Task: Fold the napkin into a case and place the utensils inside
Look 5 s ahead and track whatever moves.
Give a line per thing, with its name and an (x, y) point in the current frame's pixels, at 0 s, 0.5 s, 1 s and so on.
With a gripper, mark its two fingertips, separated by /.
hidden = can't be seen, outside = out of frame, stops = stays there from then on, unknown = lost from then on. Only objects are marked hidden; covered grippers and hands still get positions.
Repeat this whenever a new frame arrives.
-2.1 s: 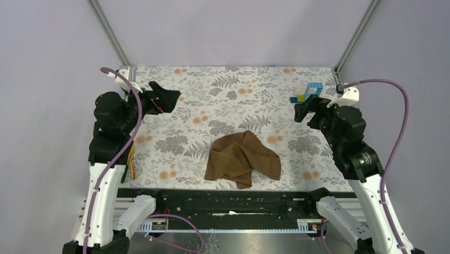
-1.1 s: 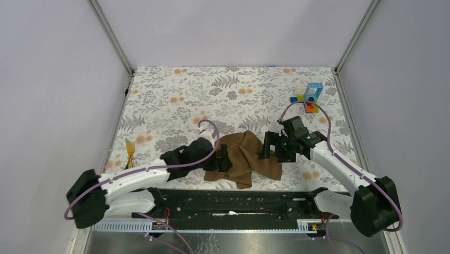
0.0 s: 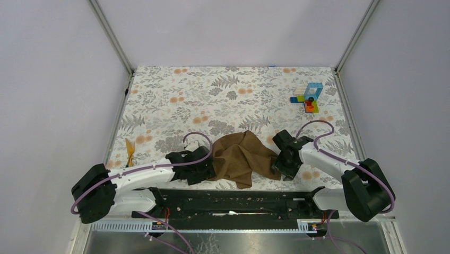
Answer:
brown cloth napkin: (241, 159) (241, 159) (241, 159) (241, 159) (242, 159) (240, 151) (225, 102) (216, 62) (223, 106) (229, 131) (232, 134)
robot's left gripper: (200, 181)/(214, 176) (200, 182)/(215, 176) (207, 184)/(215, 179) (198, 182)/(208, 176) (198, 183)/(208, 177) (207, 178)/(208, 178) (183, 92)/(183, 91) (154, 29)/(155, 29) (165, 130)/(165, 130) (169, 157)/(170, 157) (173, 167)/(173, 167)
robot's right gripper: (275, 174)/(284, 179) (279, 177)/(281, 178) (280, 172)/(280, 172) (281, 174)/(281, 174) (281, 174)/(281, 174) (283, 171)/(283, 171) (265, 92)/(265, 92) (266, 36)/(266, 36) (267, 149)/(267, 149) (275, 169)/(275, 169) (282, 174)/(282, 174)

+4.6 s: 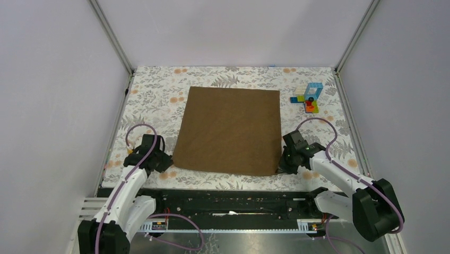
brown cloth napkin: (230, 132) (233, 135) (232, 135) (228, 130) (222, 125) (223, 128) (227, 126) (228, 132) (229, 136) (230, 139) (231, 140)
robot's left gripper: (171, 163)/(171, 163) (175, 171)/(175, 170) (177, 174)/(177, 174) (169, 136)/(170, 136) (133, 81)/(133, 81) (153, 64)/(153, 63) (173, 92)/(173, 92) (177, 122)/(177, 122) (175, 152)/(175, 152) (178, 163)/(178, 162) (180, 166)/(180, 166)
robot's right gripper: (278, 171)/(278, 171) (283, 175)/(283, 175) (285, 178)/(285, 178) (283, 151)/(283, 151) (313, 109)/(313, 109) (287, 69)/(287, 69) (261, 79)/(261, 79) (264, 110)/(264, 110) (278, 135)/(278, 135) (282, 145)/(282, 145) (284, 149)/(284, 149)

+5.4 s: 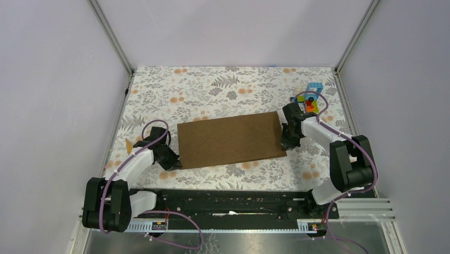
robot's left gripper: (180, 167)/(180, 167) (178, 163)/(179, 163) (179, 164)/(179, 164) (179, 164)/(179, 164) (172, 163)/(181, 153) (180, 162)/(192, 150) (196, 129)/(206, 117) (182, 125)/(190, 112) (190, 114)/(201, 103) (214, 118)/(223, 109) (191, 116)/(198, 106)
robot's right gripper: (285, 149)/(285, 149) (284, 149)/(284, 149) (285, 150)/(285, 150) (284, 152)/(285, 152) (277, 142)/(292, 146) (270, 145)/(285, 151) (247, 106)/(260, 113) (259, 108)/(268, 116) (263, 103)/(272, 112) (245, 109)/(252, 118) (267, 103)/(273, 113)

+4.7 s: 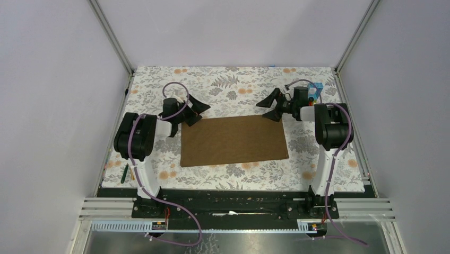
brown cloth napkin: (234, 140) (235, 140) (235, 140) (235, 140) (235, 140) (236, 140) (239, 140) (248, 139) (250, 139) (241, 140) (232, 140)
robot's left gripper: (201, 116)/(209, 106) (185, 118)/(193, 106) (180, 107)/(192, 98) (189, 126)/(203, 119) (188, 127)/(202, 121) (190, 123)/(203, 117) (190, 125)/(203, 119) (189, 126)/(203, 120) stops
robot's right gripper: (257, 105)/(263, 115) (275, 102)/(281, 113) (272, 117)/(290, 122) (279, 136)/(291, 137) (279, 136)/(289, 137) (284, 136)/(284, 136) (287, 136)/(287, 136) (297, 134)/(297, 134) (297, 133)/(297, 133) (268, 132)/(268, 132) (233, 136)/(233, 136)

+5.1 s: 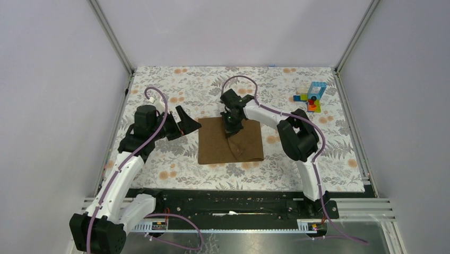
robot's left gripper: (187, 130)/(201, 125) (186, 132)/(200, 126) (186, 133)/(200, 127) (185, 133)/(199, 127) (185, 133)/(199, 127) (185, 133)/(199, 128) (188, 142)/(200, 136) (194, 158)/(210, 154) (195, 157)/(208, 155) (196, 159)/(204, 158) (198, 159)/(201, 159)
robot's right gripper: (227, 137)/(227, 137) (209, 140)/(209, 140) (206, 142)/(206, 142) (205, 142)/(205, 142) (203, 140)/(203, 140) (195, 140)/(204, 141) (204, 151)/(213, 152) (226, 150)/(235, 150) (237, 153)/(246, 153) (241, 155)/(250, 154) (236, 152)/(244, 152)

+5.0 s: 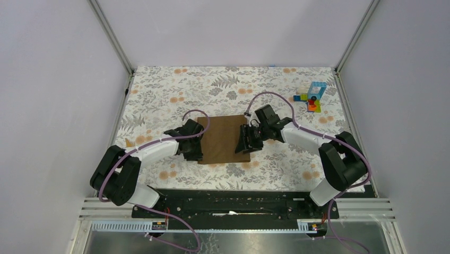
robot's left gripper: (198, 159)/(201, 159) (193, 156)/(202, 154) (204, 158)/(208, 157) (199, 162)/(202, 161) (204, 149)/(212, 147) (198, 149)/(211, 145) (198, 137)/(211, 129) (201, 129)/(214, 120) (202, 123)/(214, 114) (207, 119)/(217, 109) (202, 115)/(211, 105)
robot's right gripper: (236, 152)/(243, 152) (237, 159)/(245, 159) (237, 155)/(245, 156) (241, 159)/(249, 160) (233, 147)/(242, 148) (233, 147)/(244, 149) (230, 133)/(241, 137) (229, 122)/(239, 127) (233, 117)/(243, 123) (227, 112)/(235, 119) (237, 109)/(244, 117)

